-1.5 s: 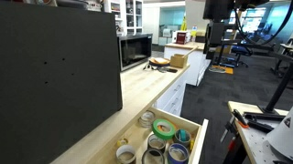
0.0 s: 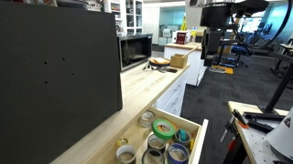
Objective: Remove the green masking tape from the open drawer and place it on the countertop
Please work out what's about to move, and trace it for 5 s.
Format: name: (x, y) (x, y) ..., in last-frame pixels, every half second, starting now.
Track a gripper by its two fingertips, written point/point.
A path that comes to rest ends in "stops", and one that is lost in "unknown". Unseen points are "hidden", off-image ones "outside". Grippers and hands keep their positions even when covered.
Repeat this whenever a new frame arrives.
gripper: (203, 59)/(206, 66) (189, 77)/(192, 86) (189, 78)/(191, 87) (190, 90)/(192, 102) (184, 104)/(186, 117) (182, 113)/(184, 127) (182, 114)/(185, 128) (178, 122)/(181, 137) (169, 126)/(171, 141) (165, 127)/(165, 141) (163, 129)/(163, 143)

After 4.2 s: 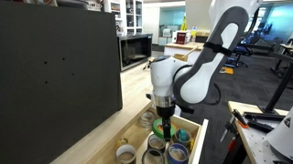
green masking tape roll: (163, 129) (163, 129) (163, 129) (162, 128) (163, 124) (165, 119) (163, 106) (156, 93) (150, 87) (147, 89) (146, 91)
gripper: (167, 126)/(168, 140) (164, 128)/(165, 142) (162, 130)/(162, 143) (161, 133)/(161, 139) (161, 133)/(161, 137) (164, 127)/(164, 131) (165, 112)/(165, 116) (154, 96)/(153, 99) (148, 91)/(147, 93) (145, 93)/(144, 95) (144, 90)/(141, 96)

